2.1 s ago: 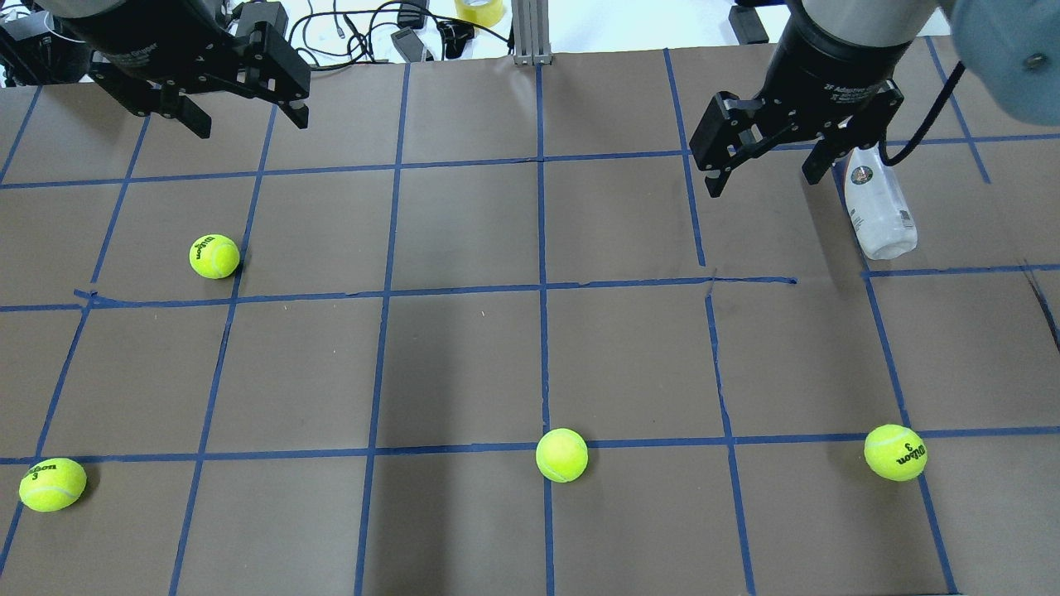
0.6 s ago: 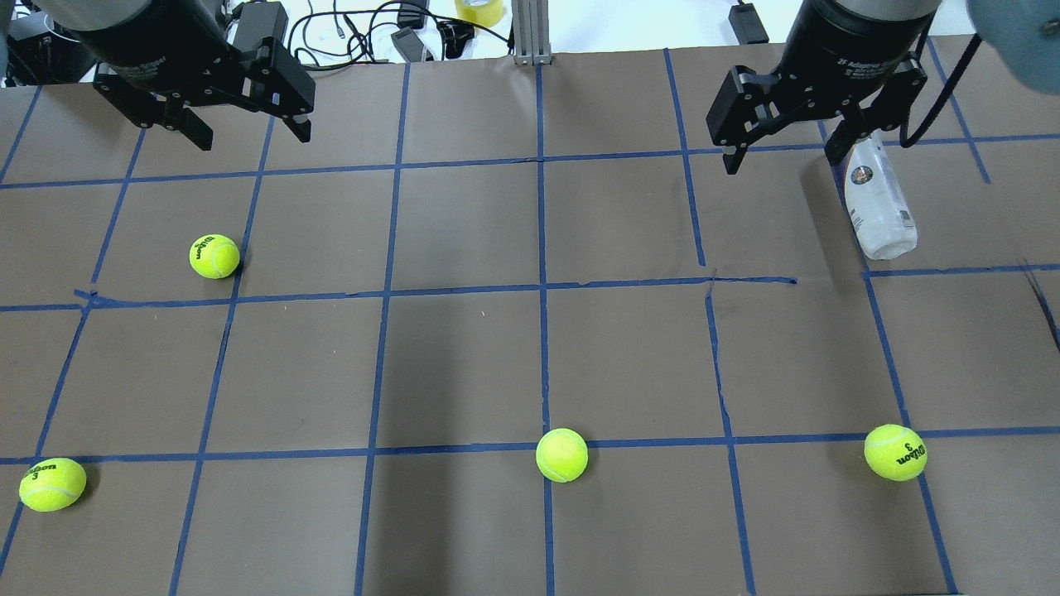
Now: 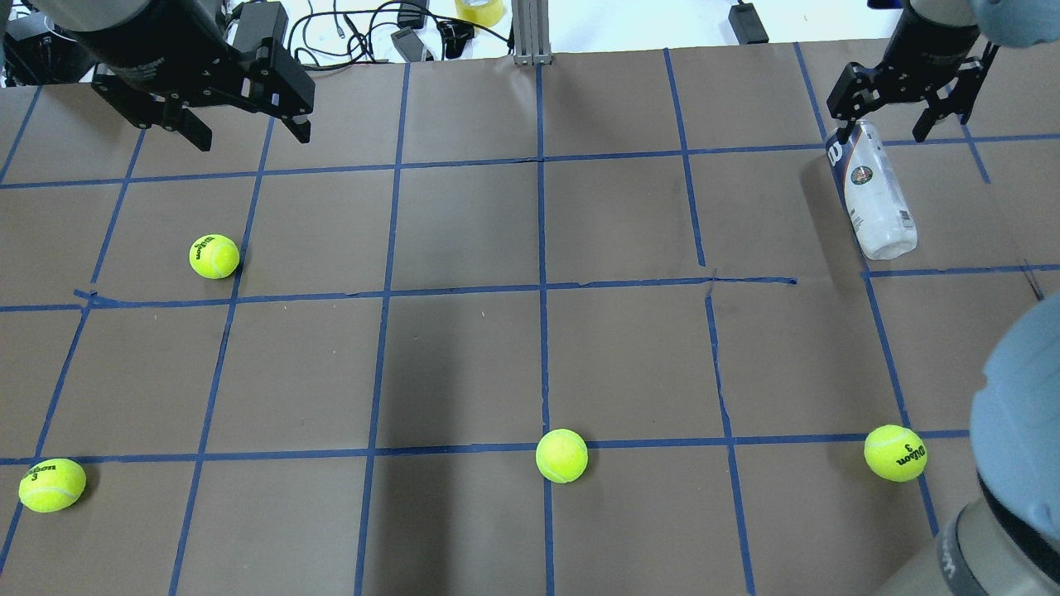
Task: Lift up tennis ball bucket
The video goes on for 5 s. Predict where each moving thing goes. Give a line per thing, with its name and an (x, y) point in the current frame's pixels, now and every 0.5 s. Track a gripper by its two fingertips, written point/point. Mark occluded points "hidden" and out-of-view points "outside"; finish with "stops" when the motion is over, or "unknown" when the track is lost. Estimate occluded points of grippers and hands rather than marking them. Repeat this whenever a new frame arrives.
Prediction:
white tennis ball can: (871, 190) (875, 190) (878, 190) (879, 190) (878, 182) (873, 163) (809, 142) (663, 176) (557, 206) (489, 251) (470, 273)
robot's right gripper: (843, 138)/(915, 136) (853, 162)/(914, 163) (852, 183)/(909, 184) (847, 191)/(901, 193) (850, 193)/(894, 193) (842, 168)/(882, 165) (739, 158)/(773, 141) (634, 198)/(655, 169) (544, 234)/(553, 197) (474, 285)/(475, 246) (464, 302)/(465, 262)

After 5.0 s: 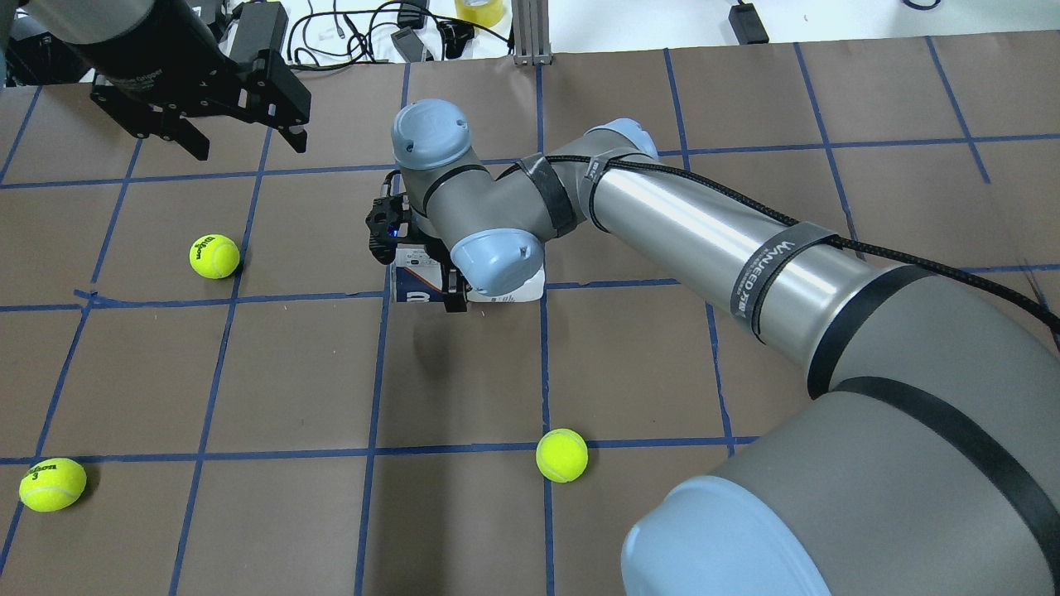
robot's left gripper: (212, 152)/(301, 144) (213, 151)/(302, 142) (215, 152)/(304, 142) (215, 149)/(304, 140) (260, 145)/(341, 129) (309, 151)/(378, 130) (364, 212)/(410, 187) (361, 231)/(393, 206) (364, 264)/(392, 239) (377, 284)/(402, 255) (413, 275)/(437, 246)
robot's right gripper: (462, 302)/(463, 263) (474, 299)/(476, 255) (469, 309)/(473, 260) (471, 295)/(478, 243) (554, 239)/(573, 190) (675, 192)/(715, 156) (712, 155)/(778, 137) (726, 130)/(805, 126) (726, 129)/(812, 131) (731, 141)/(820, 144) (737, 135)/(830, 138)

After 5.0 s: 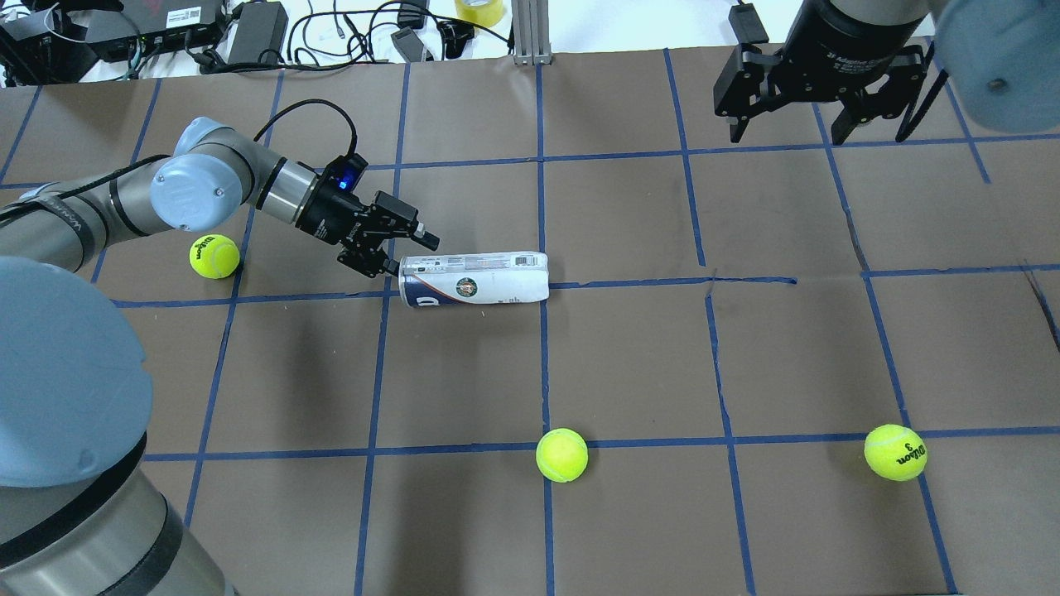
white tennis ball can: (474, 280) (474, 275) (474, 248) (469, 183) (444, 169) (431, 176) stops
robot's left gripper: (412, 276)/(436, 247) (426, 268)/(438, 255) (436, 220)/(436, 220) (462, 127)/(462, 127) (442, 134)/(442, 134) (444, 155)/(444, 155) (450, 167)/(450, 167) (426, 148)/(482, 149) (398, 119)/(471, 120) (344, 153)/(428, 157) (248, 169)/(333, 167)
robot's right gripper: (737, 135)/(830, 137) (736, 144)/(828, 147) (739, 149)/(832, 153) (739, 155)/(832, 158) (740, 159)/(832, 163) stops

